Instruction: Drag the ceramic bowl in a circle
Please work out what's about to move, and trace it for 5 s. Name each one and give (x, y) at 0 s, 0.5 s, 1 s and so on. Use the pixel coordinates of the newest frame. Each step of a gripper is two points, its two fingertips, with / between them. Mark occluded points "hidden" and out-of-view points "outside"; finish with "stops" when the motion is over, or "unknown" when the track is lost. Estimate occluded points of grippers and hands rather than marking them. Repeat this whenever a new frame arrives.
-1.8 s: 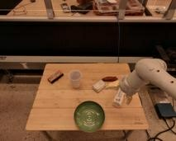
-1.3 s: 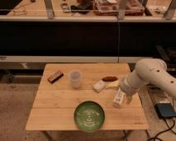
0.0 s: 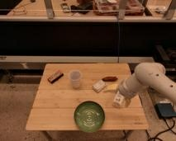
green ceramic bowl: (89, 116) (89, 116) (89, 116) (89, 116) (89, 116) (89, 116) (85, 114) (79, 109) (75, 106) (71, 104) (76, 108)
robot's right gripper: (123, 103)/(105, 92) (118, 119)/(100, 109) (117, 120)/(99, 111) (113, 121)/(96, 113) (111, 122)/(95, 114) (104, 121)/(93, 115) (99, 116)/(98, 116) (98, 109)/(97, 108) (88, 106)/(86, 105) (83, 103)/(82, 103) (91, 99)/(90, 99)

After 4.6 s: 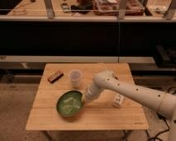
green ceramic bowl: (70, 104) (77, 109) (85, 114) (84, 116) (73, 113) (67, 110) (82, 106) (90, 107) (82, 106) (75, 106) (72, 103)
robot's right gripper: (84, 102)/(83, 102) (93, 99)/(92, 99) (106, 106)/(105, 105) (97, 118)/(96, 118) (81, 115)/(80, 115) (78, 105)/(77, 105) (90, 99)/(89, 99) (104, 112)/(103, 112) (91, 119)/(89, 119) (75, 111)/(73, 111) (84, 103)/(83, 103)

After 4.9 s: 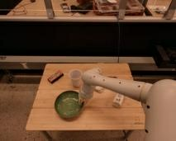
green ceramic bowl: (69, 105) (83, 105) (87, 118) (81, 120) (82, 109) (82, 98) (87, 107) (85, 122) (70, 119) (68, 112) (81, 108)
robot's right gripper: (82, 104)/(81, 104) (96, 104)/(95, 104) (104, 120)/(103, 120) (91, 120)/(89, 120) (80, 109)/(78, 109) (89, 99)/(88, 98) (104, 105)/(103, 104) (101, 120)/(99, 120) (82, 116)/(81, 116) (78, 106)/(77, 106) (91, 101)/(90, 100)

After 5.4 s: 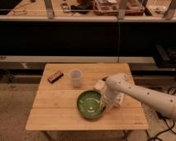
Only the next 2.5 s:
green ceramic bowl: (91, 105) (84, 122) (67, 122) (67, 108) (79, 100) (86, 102)
robot's right gripper: (103, 108)/(102, 108) (99, 119)/(98, 119) (82, 116)/(80, 116) (80, 105)/(79, 105) (92, 100)/(91, 100) (99, 106)/(97, 106)

